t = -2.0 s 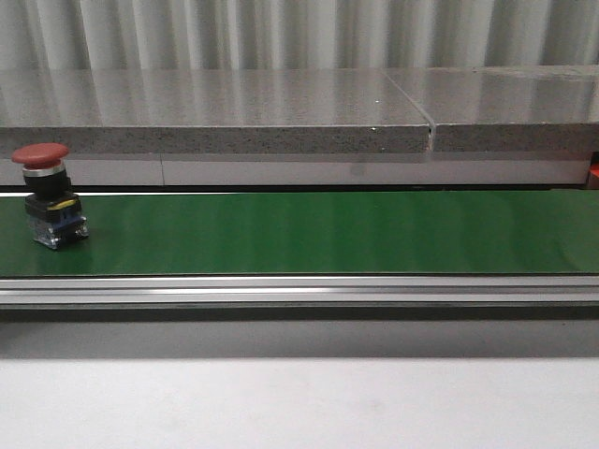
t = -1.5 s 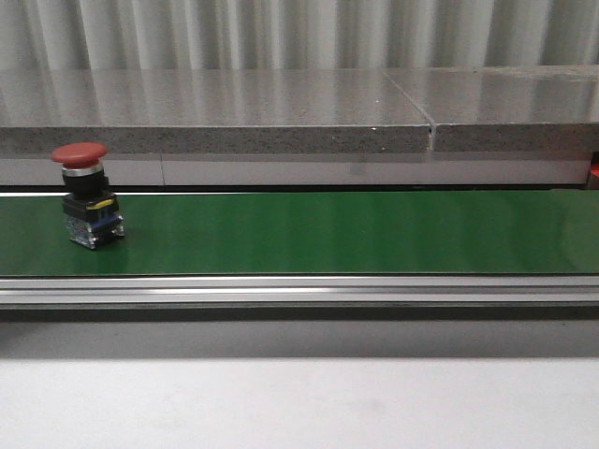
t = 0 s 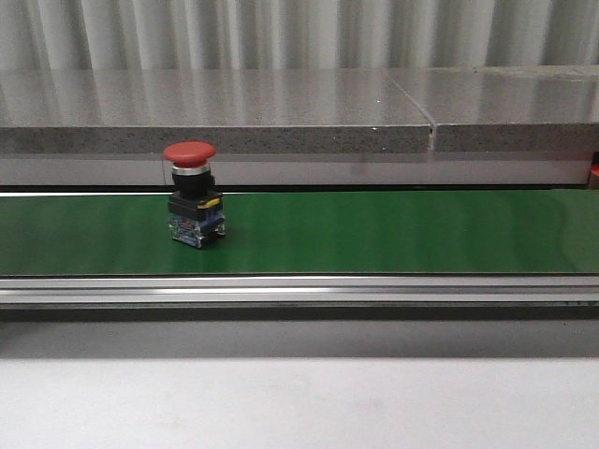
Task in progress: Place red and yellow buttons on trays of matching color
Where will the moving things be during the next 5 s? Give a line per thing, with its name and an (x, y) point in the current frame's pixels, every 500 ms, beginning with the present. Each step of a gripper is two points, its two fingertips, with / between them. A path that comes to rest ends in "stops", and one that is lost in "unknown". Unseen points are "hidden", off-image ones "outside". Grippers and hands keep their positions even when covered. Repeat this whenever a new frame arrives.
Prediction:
red mushroom push button: (195, 194) (231, 193) (268, 193) (304, 193) (341, 192) (375, 192) (409, 192) (445, 192) (483, 192) (520, 195) (588, 62)
yellow mushroom push button: hidden hidden hidden hidden (2, 210) (10, 193) (38, 192) (70, 192) (105, 191) (139, 191) (174, 190)
robot's right gripper: outside outside outside outside outside outside outside outside (528, 139)/(594, 148) (483, 178)/(518, 180) (588, 30)/outside

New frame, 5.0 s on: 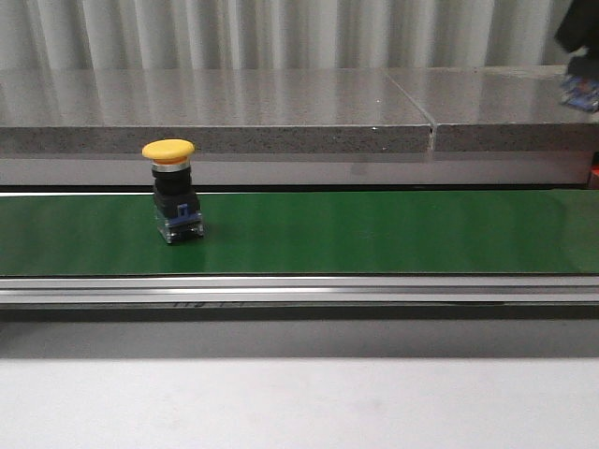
yellow mushroom push button: (174, 190) (208, 190) (244, 190) (279, 190) (313, 189) (347, 189) (381, 189) (418, 188) (452, 188) (487, 188) (517, 154)
robot's right gripper: (588, 30)/outside outside outside outside outside outside outside (596, 53)/outside (476, 158)/(528, 161) (460, 181)/(489, 180) (495, 136)/(528, 141)

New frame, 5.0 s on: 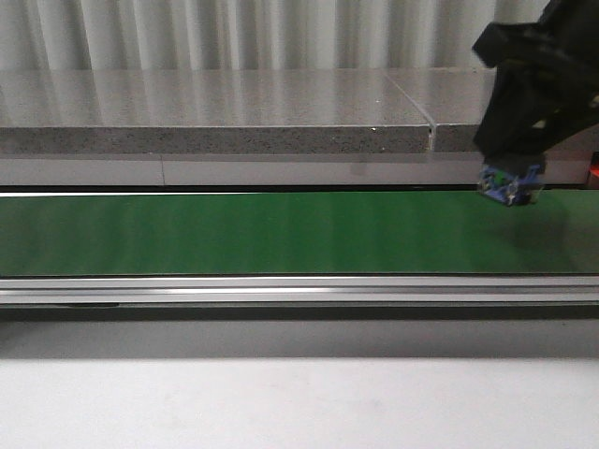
robot's right gripper: (495, 136)/(528, 141) outside outside outside outside outside outside outside outside outside outside

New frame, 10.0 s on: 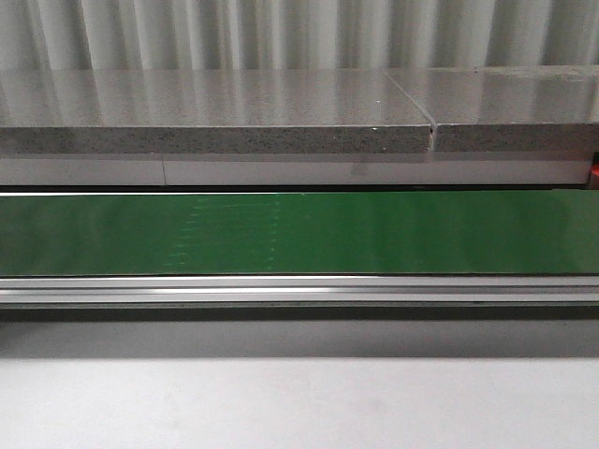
red mushroom push button: hidden hidden (2, 232) (6, 207) (28, 197) (63, 196) (101, 195) (134, 195) (168, 195) (204, 195) (240, 195)

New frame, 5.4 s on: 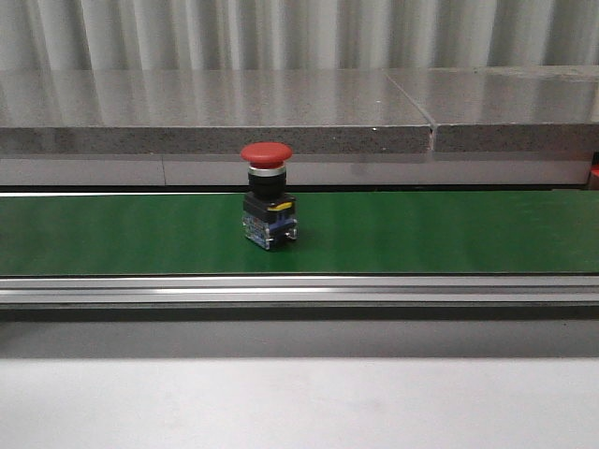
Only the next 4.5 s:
red mushroom push button: (269, 195) (305, 195) (343, 194) (380, 194) (416, 193) (453, 193) (490, 193) (510, 165) hidden hidden
yellow mushroom push button: hidden (4, 211) (18, 198) (51, 197) (86, 197) (121, 196) (156, 195) (187, 195) (226, 195) (264, 195)
robot's right gripper: outside outside outside outside outside (569, 151)/outside (469, 165)/(533, 168) (484, 142)/(517, 145) outside outside

